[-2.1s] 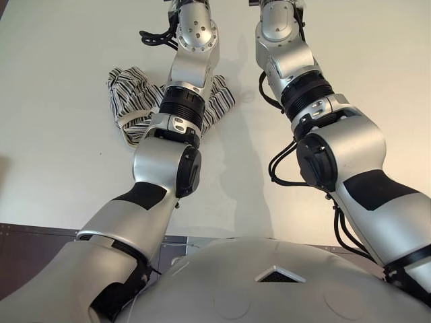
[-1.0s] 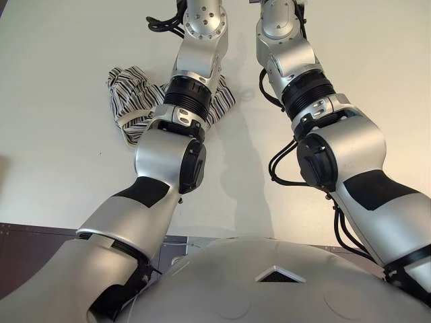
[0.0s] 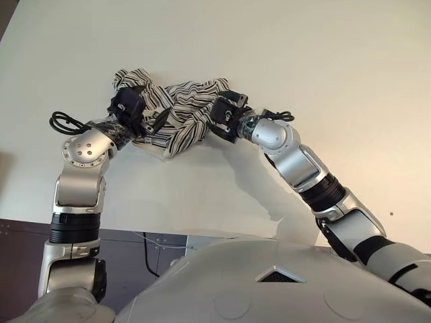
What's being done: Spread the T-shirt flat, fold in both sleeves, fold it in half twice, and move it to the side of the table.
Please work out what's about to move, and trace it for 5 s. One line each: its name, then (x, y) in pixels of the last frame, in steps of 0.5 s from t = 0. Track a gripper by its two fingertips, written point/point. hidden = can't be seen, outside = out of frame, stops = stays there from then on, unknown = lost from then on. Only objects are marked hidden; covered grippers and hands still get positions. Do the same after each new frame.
striped T-shirt: (172, 112) (206, 111) (241, 110) (239, 118) (236, 123) (239, 127) (250, 127) (266, 124) (273, 126) (273, 128) (223, 113)
left gripper: (145, 85)/(171, 108) (153, 90)/(178, 111) (160, 95)/(186, 114) (169, 116)/(192, 140) (166, 126)/(189, 149) (159, 128)/(181, 150) (165, 124)/(183, 145) (185, 131)/(203, 151) (189, 133)/(208, 153) (179, 122)/(201, 141) (113, 51)/(145, 71)
right gripper: (218, 94)/(206, 123) (278, 89)/(264, 118) (338, 85)/(321, 113) (329, 108)/(315, 137) (327, 87)/(307, 110) (331, 65)/(308, 88) (290, 94)/(277, 125) (252, 115)/(244, 151) (261, 124)/(254, 158) (271, 145)/(267, 172) (259, 144)/(255, 175)

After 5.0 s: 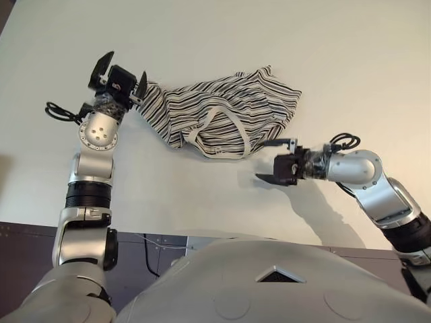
striped T-shirt: (223, 113) (220, 116) (228, 120) (237, 125) (237, 126) (237, 126) (237, 126) (237, 126) (240, 131) (243, 135) (246, 140)
left gripper: (113, 51)/(145, 71) (180, 120)/(187, 148) (171, 122)/(185, 147) (163, 124)/(182, 146) (170, 129)/(189, 149) stops
right gripper: (259, 144)/(255, 175) (313, 77)/(294, 103) (320, 103)/(304, 130) (326, 130)/(315, 157) (326, 115)/(309, 141) (319, 139)/(306, 165) (320, 130)/(307, 155) (321, 121)/(308, 146) (319, 115)/(305, 140) (317, 108)/(302, 134) (315, 102)/(299, 128)

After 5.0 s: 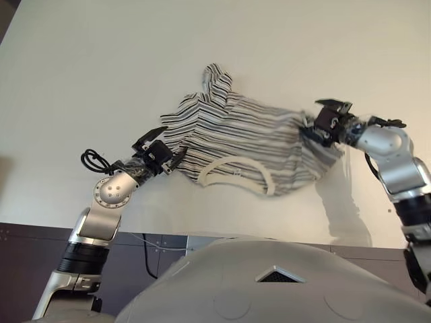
striped T-shirt: (246, 140) (245, 119) (243, 98) (242, 76) (240, 54) (243, 28) (262, 6) (265, 64) (261, 115) (258, 133) (258, 143)
left gripper: (168, 127)/(188, 147) (166, 121)/(179, 144) (162, 109)/(169, 133) (149, 70)/(155, 86) (136, 31)/(140, 39) (126, 0)/(129, 2) outside (160, 102)/(164, 111) (167, 116)/(173, 125) (180, 139)/(189, 148) (183, 149)/(193, 159)
right gripper: (315, 102)/(299, 128) (317, 112)/(306, 138) (320, 114)/(314, 138) (327, 76)/(323, 93) (335, 38)/(332, 48) (341, 8)/(339, 12) outside (376, 96)/(371, 104) (366, 107)/(359, 117) (348, 124)/(339, 138) (339, 134)/(327, 151)

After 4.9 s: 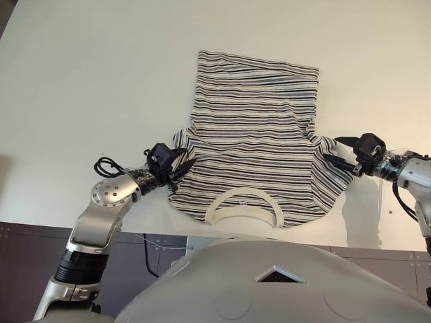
striped T-shirt: (257, 143) (261, 142) (263, 144) (262, 136) (261, 133) (260, 133) (260, 133) (260, 133) (262, 133) (265, 132) (268, 132)
left gripper: (187, 149)/(197, 159) (170, 145)/(180, 156) (164, 130)/(175, 143) (178, 140)/(186, 154) (158, 128)/(170, 140) (142, 147)/(152, 157) (159, 150)/(161, 160) (166, 146)/(164, 151) (170, 118)/(169, 123) (178, 114)/(184, 125) (185, 109)/(199, 127)
right gripper: (334, 139)/(323, 155) (354, 112)/(341, 130) (353, 74)/(338, 93) (335, 66)/(321, 78) (339, 104)/(326, 118) (361, 99)/(343, 115) (373, 39)/(349, 54) (361, 29)/(337, 43) (356, 40)/(333, 53) (362, 44)/(340, 58) (369, 48)/(346, 63)

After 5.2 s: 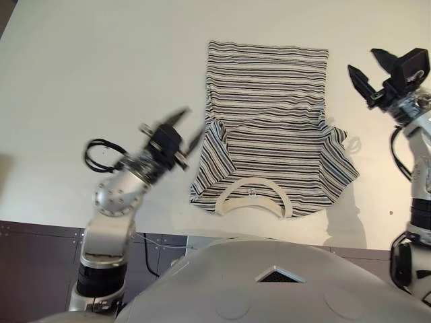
striped T-shirt: (269, 132) (269, 132) (269, 132) (269, 132) (269, 132) (265, 131) (262, 130) (262, 130) (262, 133) (260, 151) (260, 131)
left gripper: (189, 108)/(205, 128) (97, 116)/(117, 111) (106, 126)/(124, 119) (110, 128)/(129, 121) (112, 130)/(130, 123) (112, 125)/(131, 119) (124, 128)/(141, 129) (179, 165)/(184, 185) (204, 185)/(202, 204) (206, 217)/(204, 226) (198, 137)/(198, 143)
right gripper: (371, 50)/(348, 65) (357, 139)/(350, 158) (351, 163)/(348, 180) (353, 160)/(353, 169) (351, 155)/(351, 159) (328, 151)/(326, 157) (312, 155)/(307, 166) (329, 178)/(325, 201) (308, 185)/(311, 206) (311, 210)/(313, 220) (325, 134)/(324, 139)

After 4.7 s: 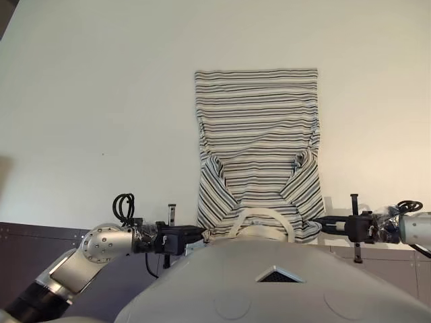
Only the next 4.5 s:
striped T-shirt: (259, 158) (261, 113) (258, 108) (256, 110) (252, 127) (247, 143) (247, 151) (248, 153) stops
left gripper: (206, 229)/(205, 236) (192, 76)/(193, 81) (189, 73)/(194, 78) (170, 71)/(184, 79) (179, 106)/(190, 114) (188, 140)/(196, 150) (194, 161)/(199, 172) (197, 173)/(200, 184) (201, 184)/(202, 196) (209, 195)/(206, 210)
right gripper: (312, 220)/(313, 225) (333, 76)/(331, 82) (320, 63)/(314, 69) (315, 57)/(302, 64) (309, 94)/(300, 105) (302, 131)/(298, 146) (301, 157)/(300, 172) (303, 174)/(304, 189) (305, 192)/(308, 205) (298, 192)/(303, 210)

